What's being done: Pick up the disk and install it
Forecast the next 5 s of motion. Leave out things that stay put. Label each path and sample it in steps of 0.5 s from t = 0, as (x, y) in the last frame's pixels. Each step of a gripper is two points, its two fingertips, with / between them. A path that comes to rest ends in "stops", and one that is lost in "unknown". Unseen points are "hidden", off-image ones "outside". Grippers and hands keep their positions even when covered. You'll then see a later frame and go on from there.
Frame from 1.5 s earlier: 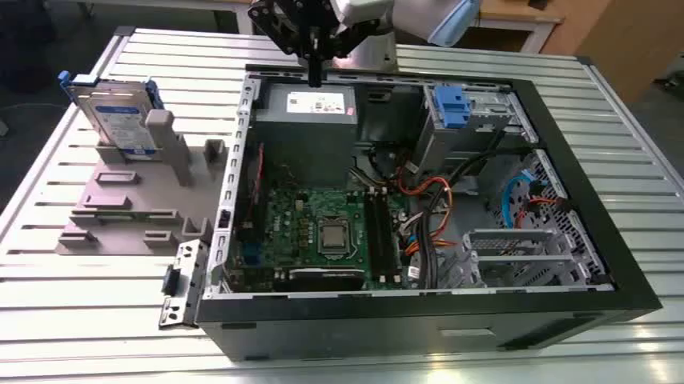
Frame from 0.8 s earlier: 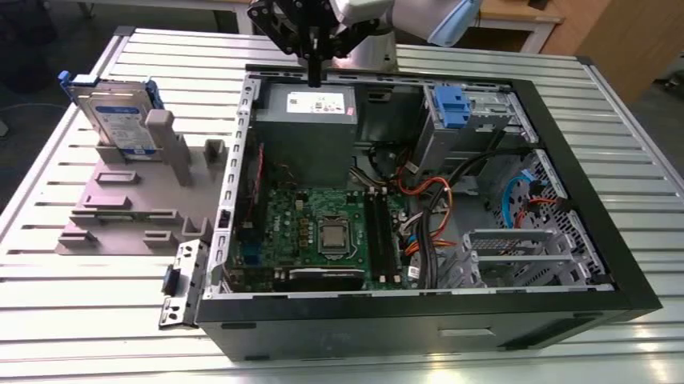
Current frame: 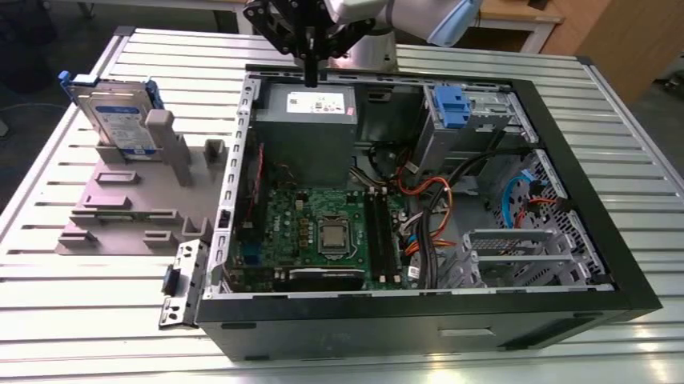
gripper: (313, 82)/(313, 82) (310, 82)/(310, 82) (309, 82)/(309, 82) (309, 83)/(308, 83) (308, 83)/(307, 83) (307, 83)/(306, 83) (305, 84)/(305, 84) (302, 84)/(302, 84) (300, 84)/(299, 84) stops

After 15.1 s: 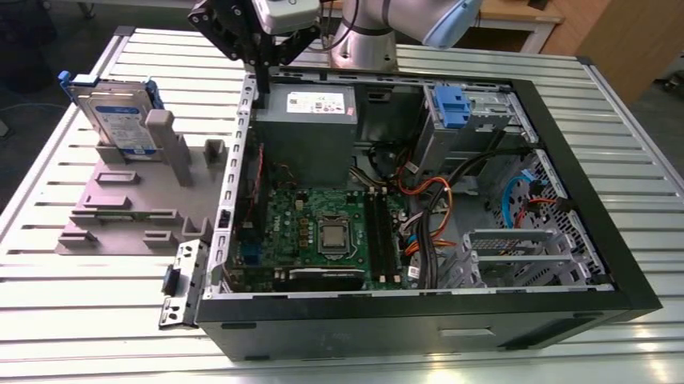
gripper: (267, 88)/(267, 88) (266, 88)/(266, 88) (265, 88)/(265, 88) (264, 88)/(264, 88) (263, 88)/(262, 88) (260, 88)/(260, 88) (257, 88)/(256, 88) (254, 88)/(253, 88) (251, 88)/(250, 88) stops

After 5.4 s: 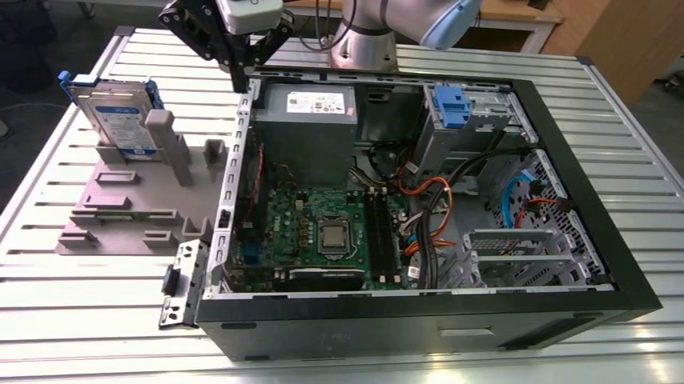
gripper: (244, 88)/(243, 88) (241, 88)/(241, 88) (237, 88)/(237, 88) (232, 88)/(231, 88) (227, 88)/(227, 88) (223, 88)/(223, 88) (219, 88)/(218, 88) (215, 88)/(214, 88) (211, 88)/(210, 88) (207, 88)/(206, 88) (203, 88)/(203, 88)

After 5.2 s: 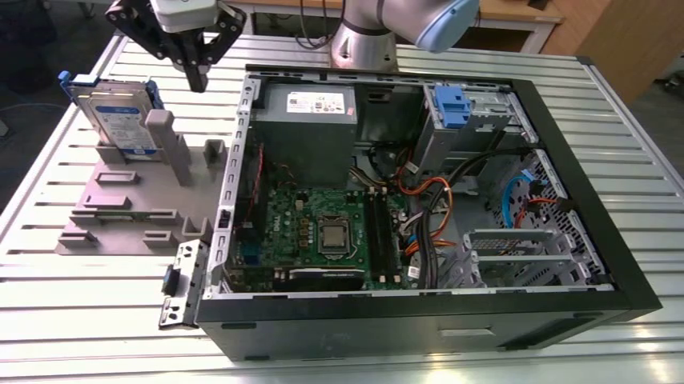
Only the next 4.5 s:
gripper: (202, 88)/(201, 88) (198, 88)/(198, 88) (195, 88)/(194, 88) (192, 88)/(191, 88) (188, 88)/(187, 88) (184, 88)/(184, 88) stops

